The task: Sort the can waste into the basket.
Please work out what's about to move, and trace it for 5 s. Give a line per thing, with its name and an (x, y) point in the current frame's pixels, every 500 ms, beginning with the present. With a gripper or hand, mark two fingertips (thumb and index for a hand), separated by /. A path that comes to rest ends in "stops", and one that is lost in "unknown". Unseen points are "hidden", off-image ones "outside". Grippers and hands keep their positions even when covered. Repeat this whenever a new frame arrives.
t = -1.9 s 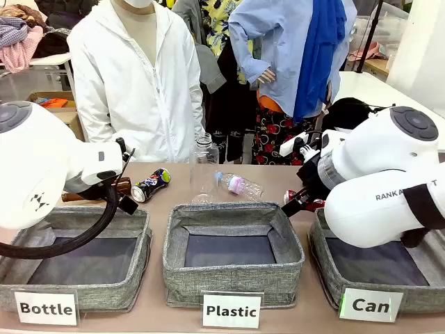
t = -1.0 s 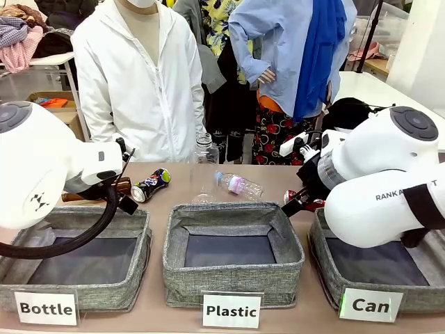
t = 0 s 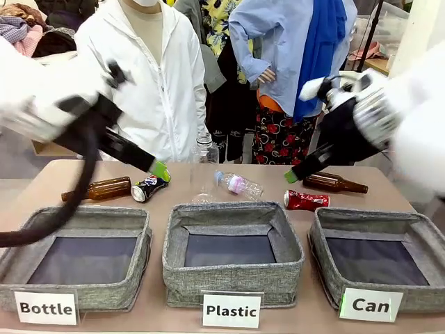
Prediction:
dark brown glass bottle: (334, 183) (334, 183) (334, 183) (334, 183) (334, 183) (334, 183) (334, 183) (328, 179) (243, 141) (176, 131) (113, 187)
hand on the left: outside outside outside outside outside outside outside outside (164, 138)/(166, 145) (150, 134)/(155, 141) (101, 174)/(84, 182)
hand on the right: outside outside outside outside outside (253, 152)/(260, 152) (291, 170)/(305, 165) (298, 174)/(316, 169) (222, 141)/(235, 137) (189, 120)/(185, 136) outside
robot's left gripper: (164, 173)/(140, 158) (16, 144)/(28, 149) outside outside outside outside (104, 159)/(84, 153) (111, 163)/(92, 153) (134, 160)/(118, 149) (88, 147)/(78, 141) outside
robot's right gripper: (314, 163)/(288, 178) (394, 169)/(387, 152) (434, 184)/(442, 148) stops

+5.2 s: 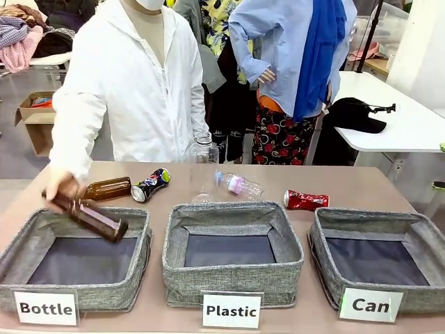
dark brown glass bottle: (88, 216) (82, 235) (76, 254) (71, 273) (72, 271) stops
amber brown glass bottle: (99, 190) (99, 190) (99, 190) (99, 190) (99, 190) (99, 190) (99, 190) (99, 191) (98, 177) (96, 187) (93, 219)
hand on the left: (78, 195)/(50, 202) outside outside outside outside outside (113, 173)/(108, 182) (110, 180)/(110, 193) (109, 170)/(110, 188) (108, 178)/(105, 197) (106, 207)/(100, 227)
robot's left gripper: outside outside outside (15, 114)/outside (123, 142)/(106, 134) (151, 170)/(139, 162) (160, 191)/(150, 181) (140, 131)/(129, 117) (11, 181)/(15, 160) outside outside

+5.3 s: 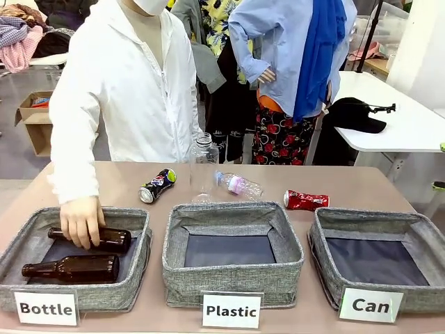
black Pepsi can: (157, 186) (157, 186) (157, 186) (157, 186) (157, 186) (159, 186) (156, 185) (148, 183) (104, 179) (60, 174) (54, 174)
small plastic bottle with pink label: (240, 186) (240, 186) (240, 186) (240, 186) (240, 186) (240, 186) (240, 186) (241, 188) (248, 197) (255, 206) (255, 217)
hand on the left: (104, 225)/(97, 246) (147, 129)/(146, 136) outside outside outside outside outside outside outside outside outside
hand on the right: outside outside outside outside outside outside (221, 164)/(229, 166) (224, 168)/(244, 170) (231, 176)/(249, 176) (238, 183)/(254, 181) (243, 188)/(257, 184)
robot's left gripper: outside outside (81, 144)/(66, 142) (135, 165)/(119, 159) (158, 182)/(142, 173) (169, 193)/(153, 183) (166, 195)/(159, 190) (162, 192)/(161, 191) (138, 177)/(137, 177) (62, 181)/(62, 181) (51, 195)/(51, 195)

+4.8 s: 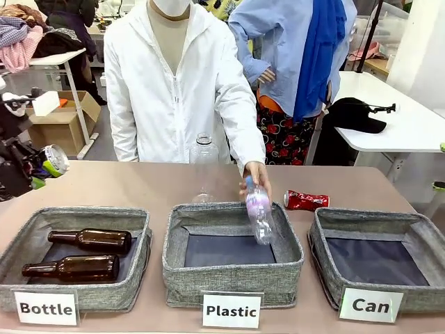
black Pepsi can: (33, 172) (84, 176) (134, 181) (216, 188) (317, 215) (383, 244) (381, 244) (381, 240) (380, 250) (378, 259) (377, 268)
small plastic bottle with pink label: (259, 212) (248, 225) (237, 239) (227, 247) (221, 247) (217, 246) (217, 246) (217, 246) (216, 246) stops
large clear plastic bottle: (204, 172) (204, 172) (204, 172) (204, 172) (204, 172) (204, 172) (204, 172) (204, 176) (206, 198) (207, 219) (214, 242)
hand on the left: outside outside outside outside outside outside outside (205, 172)/(189, 187) (206, 181)/(197, 197) (208, 191)/(205, 207) (203, 185)/(205, 198)
robot's left gripper: (46, 195)/(46, 195) (115, 214)/(115, 214) (145, 207)/(145, 207) (222, 207)/(222, 207) (351, 249)/(351, 249) (398, 265)/(398, 265) (391, 267)/(391, 252) (389, 258)/(389, 239) (387, 263)/(387, 229) (391, 256)/(386, 220) (382, 230)/(373, 197)
robot's right gripper: (431, 185)/(439, 148) (431, 185)/(439, 148) (433, 185)/(440, 148) outside outside outside outside outside outside outside outside

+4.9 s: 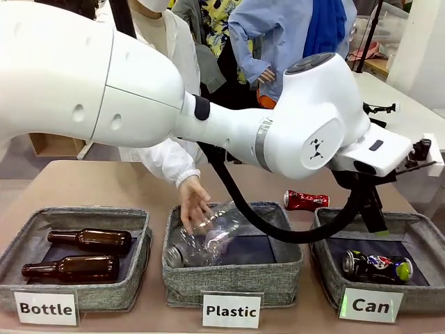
small plastic bottle with pink label: (216, 246) (212, 241) (230, 230) stops
large clear plastic bottle: (209, 237) (232, 258) (231, 254) stops
hand on the left: (209, 199)/(211, 215) (185, 142)/(186, 149) outside outside outside outside outside outside outside outside outside
robot's left gripper: (384, 233)/(376, 199) (383, 229)/(374, 196) (360, 210)/(350, 180) (281, 160)/(270, 137) (159, 156)/(151, 146) (40, 156)/(56, 176) (37, 155)/(55, 178) stops
robot's right gripper: outside outside outside outside (402, 208)/(399, 176) (385, 204)/(385, 159) (380, 206)/(379, 160) (380, 206)/(380, 160) (380, 208)/(378, 163) (346, 186)/(322, 171) (338, 166)/(311, 167)

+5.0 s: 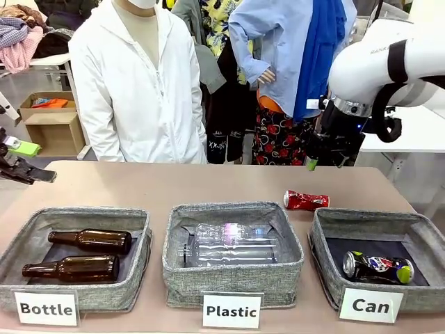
red cola can: (306, 201) (306, 201) (306, 201) (306, 201) (306, 201) (306, 201) (306, 201) (306, 201) (307, 198) (312, 185) (316, 177)
robot's right gripper: (338, 166)/(311, 167) (339, 165)/(312, 167) (313, 165)/(307, 179) (313, 175)/(328, 190) (311, 175)/(323, 191) (297, 186)/(305, 202) (297, 192)/(304, 206) (301, 201)/(303, 206) (304, 204)/(304, 205) (305, 197)/(306, 201) (326, 175)/(328, 179)

